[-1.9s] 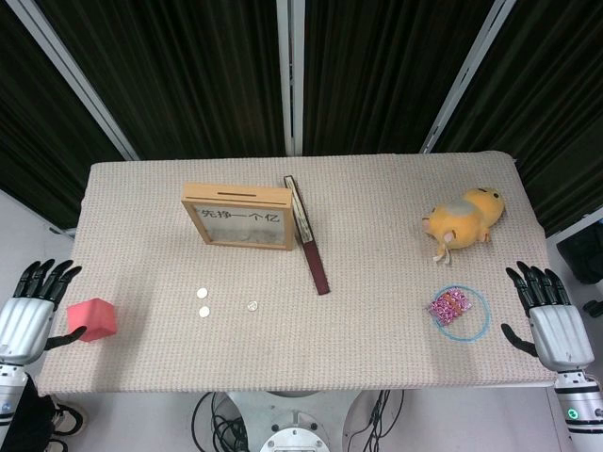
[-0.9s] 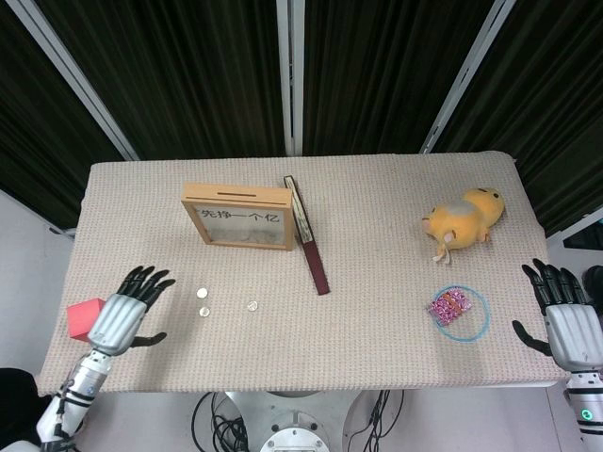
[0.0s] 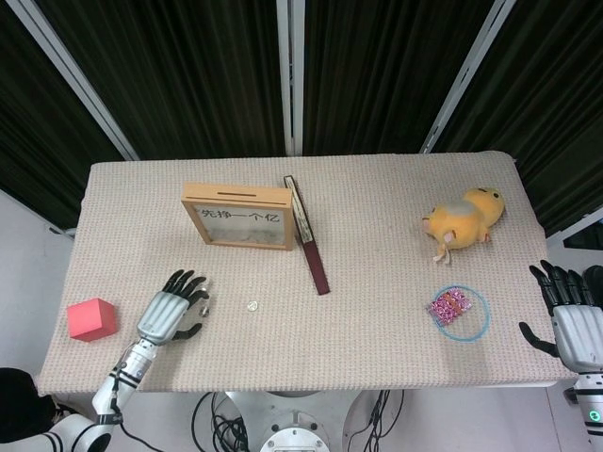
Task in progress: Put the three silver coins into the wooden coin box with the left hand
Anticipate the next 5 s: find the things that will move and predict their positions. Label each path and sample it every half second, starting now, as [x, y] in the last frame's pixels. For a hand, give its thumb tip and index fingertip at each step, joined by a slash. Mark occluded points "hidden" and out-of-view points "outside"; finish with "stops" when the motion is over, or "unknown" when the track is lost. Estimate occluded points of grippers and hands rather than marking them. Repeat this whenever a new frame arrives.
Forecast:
silver coin: [204, 312] [204, 312] [204, 312] [204, 312] [204, 312] [205, 311] [205, 310] [205, 307] [204, 307] [193, 295] [185, 235]
left robot hand: [201, 325]/[207, 298] [203, 324]/[206, 307] [200, 321]/[204, 310] [201, 320]/[206, 310] [203, 319]/[207, 310] [205, 317]/[209, 307] [206, 315]/[209, 303] [206, 310]/[207, 304] [205, 309]/[206, 304] [192, 297]/[192, 292] [184, 238]/[184, 233]

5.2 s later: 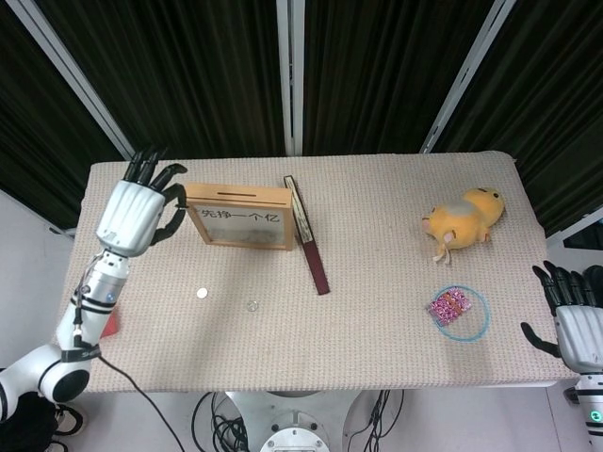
silver coin: [182, 207] [226, 193] [234, 193] [235, 194] [236, 194] hidden hidden hidden hidden hidden hidden
left robot hand: [182, 210]/[182, 204] [226, 196]/[227, 190] [234, 196]/[234, 190] [235, 196]/[235, 191] [235, 197]/[237, 189] [238, 231]/[248, 183] [207, 304]/[217, 272] [202, 311]/[208, 284] [203, 306]/[204, 289] [200, 302]/[203, 291] [200, 300]/[203, 291]

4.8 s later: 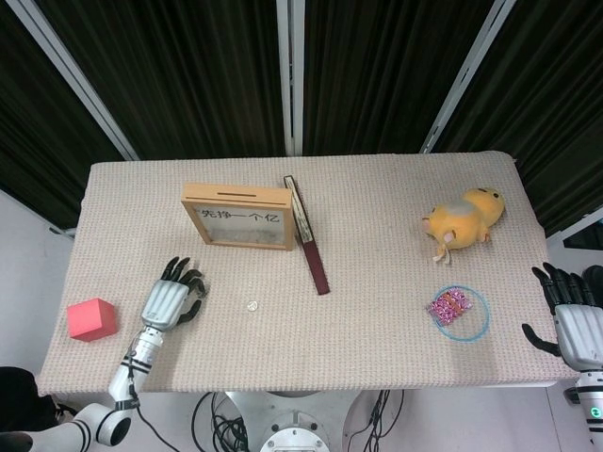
silver coin: [202, 293] [202, 293] [202, 293] [202, 293] [202, 292] [202, 291] [202, 291] [202, 291] [195, 291] [175, 276] [167, 220]
left robot hand: [200, 300]/[203, 291] [200, 300]/[203, 291] [202, 299]/[204, 291] [202, 296]/[204, 288] [203, 295]/[204, 285] [202, 294]/[203, 285] [202, 293]/[202, 287] [201, 293]/[201, 288] [195, 293]/[194, 288] [175, 279]/[173, 273] [166, 224]/[165, 218]

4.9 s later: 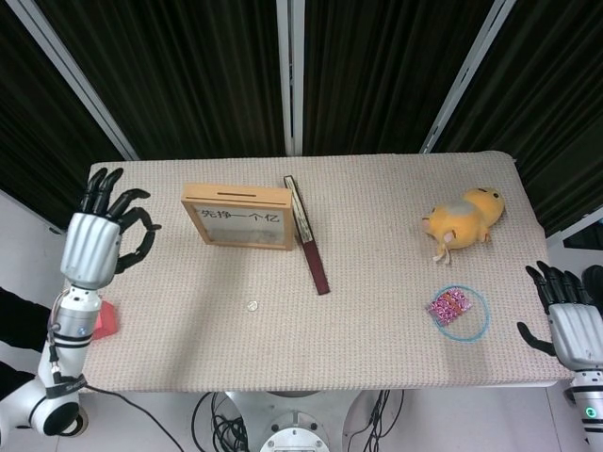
silver coin: [154, 228] [221, 190] [231, 193] [235, 194] hidden hidden hidden hidden hidden hidden hidden
left robot hand: [152, 232]/[151, 226] [221, 193]/[220, 187] [231, 196]/[230, 190] [235, 197]/[234, 191] [242, 205]/[239, 161] [242, 290]/[257, 248] [235, 320]/[253, 288] [238, 323]/[251, 297] [245, 320]/[254, 301] stops
right robot hand: [519, 324]/[527, 267] [521, 324]/[530, 268] [522, 323]/[532, 267] [525, 323]/[534, 266] [525, 321]/[534, 266] [517, 322]/[526, 266] [524, 325]/[534, 269] [528, 326]/[538, 269] stops

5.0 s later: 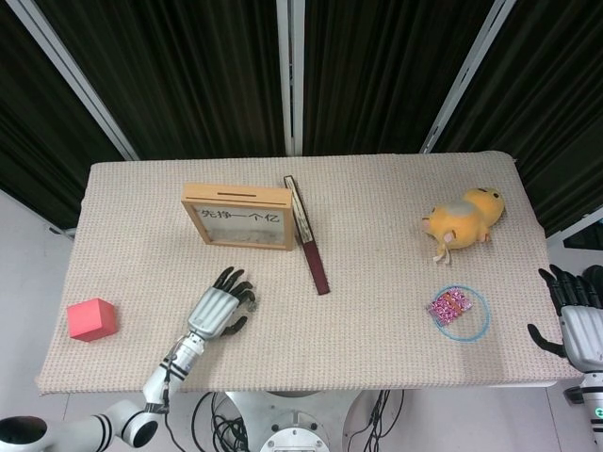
silver coin: [253, 306] [253, 306] [253, 306] [253, 306] [253, 306] [253, 306] [253, 305] [253, 305] [252, 304] [251, 302] [217, 277]
left robot hand: [246, 317]/[253, 300] [246, 315]/[253, 305] [249, 315]/[253, 307] [252, 312]/[254, 307] [253, 312]/[258, 302] [253, 311]/[259, 298] [253, 310]/[256, 299] [253, 308]/[255, 301] [252, 306]/[253, 302] [250, 304]/[251, 300] [216, 280]/[216, 275]

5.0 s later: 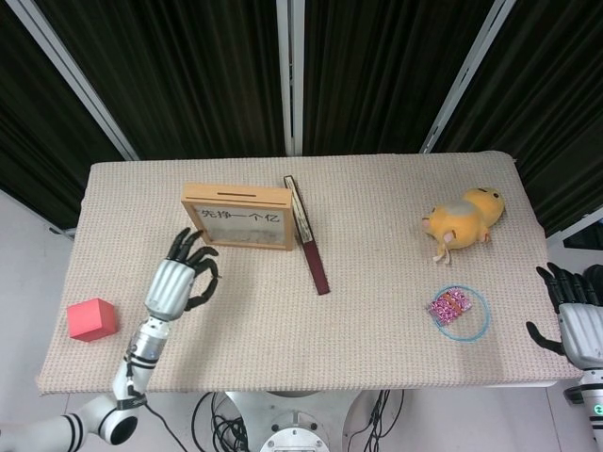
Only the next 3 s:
silver coin: [217, 277] [180, 207] [207, 199] [226, 194] [231, 194] hidden hidden
left robot hand: [216, 280]/[216, 275] [180, 210]/[179, 205] [207, 202]/[206, 196] [226, 196]/[225, 191] [231, 196]/[231, 191] [233, 200]/[228, 177] [198, 237]/[196, 197]
right robot hand: [528, 323]/[537, 267] [527, 321]/[537, 266] [527, 321]/[538, 266] [529, 321]/[539, 266] [530, 321]/[540, 266] [530, 320]/[541, 266] [512, 319]/[518, 264]

